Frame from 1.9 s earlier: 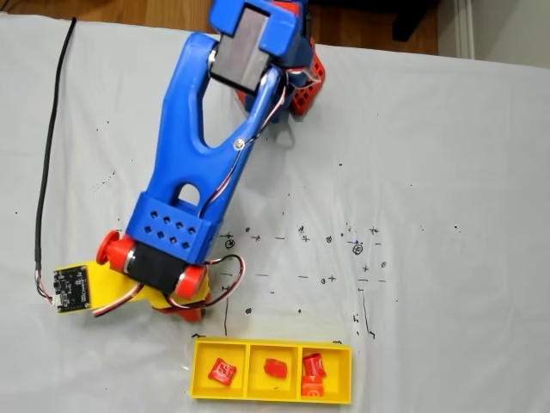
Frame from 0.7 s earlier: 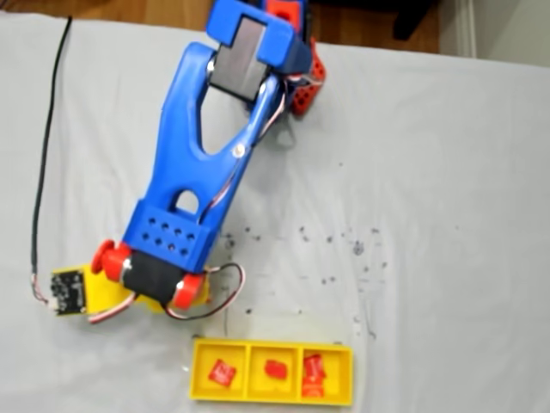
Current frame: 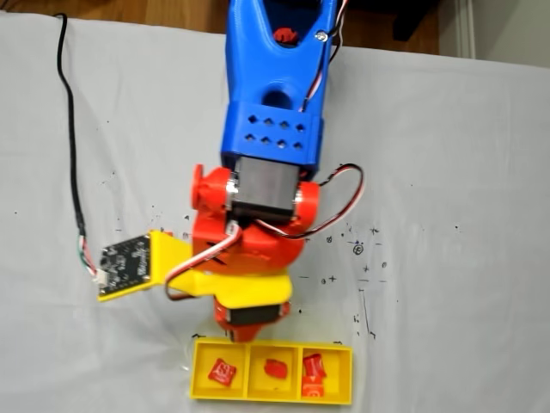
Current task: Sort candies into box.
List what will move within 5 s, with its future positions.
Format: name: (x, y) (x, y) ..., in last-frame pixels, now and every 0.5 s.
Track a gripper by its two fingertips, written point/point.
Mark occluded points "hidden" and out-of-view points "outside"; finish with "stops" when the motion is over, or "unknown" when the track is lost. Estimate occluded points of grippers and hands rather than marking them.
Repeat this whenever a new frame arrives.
gripper: (262, 338)/(242, 340) (296, 381)/(276, 382) (297, 398)/(276, 399) (297, 394)/(244, 398) (280, 365)/(279, 365) (201, 306)/(201, 306) (148, 274)/(148, 274) (152, 253)/(96, 265) (150, 257)/(77, 272) (159, 261)/(92, 276) (165, 268)/(108, 282)

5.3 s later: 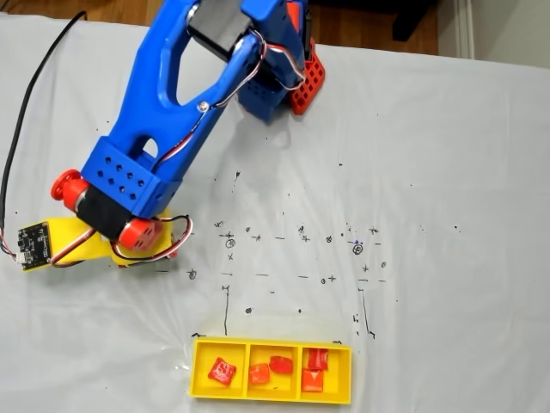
gripper: (164, 268)/(146, 272) (169, 273)/(152, 277) (201, 324)/(181, 325) (236, 369)/(215, 369) (240, 390)/(220, 389) (240, 387)/(220, 387) (241, 383)/(166, 383) (242, 376)/(239, 376) (267, 316)/(267, 316) (291, 227)/(290, 227) (287, 203)/(287, 203)

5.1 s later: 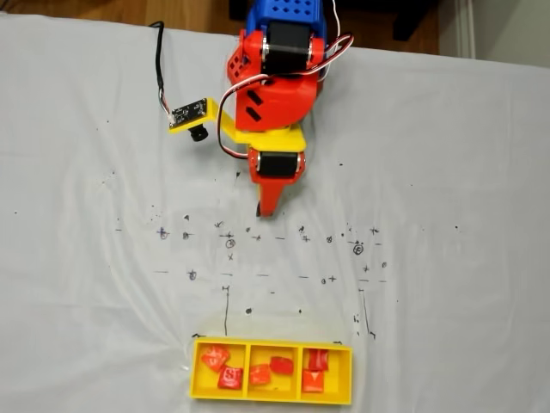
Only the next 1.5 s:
gripper: (288, 204)/(288, 204) (287, 214)/(286, 214) (280, 215)/(279, 215) (281, 211)/(281, 211)

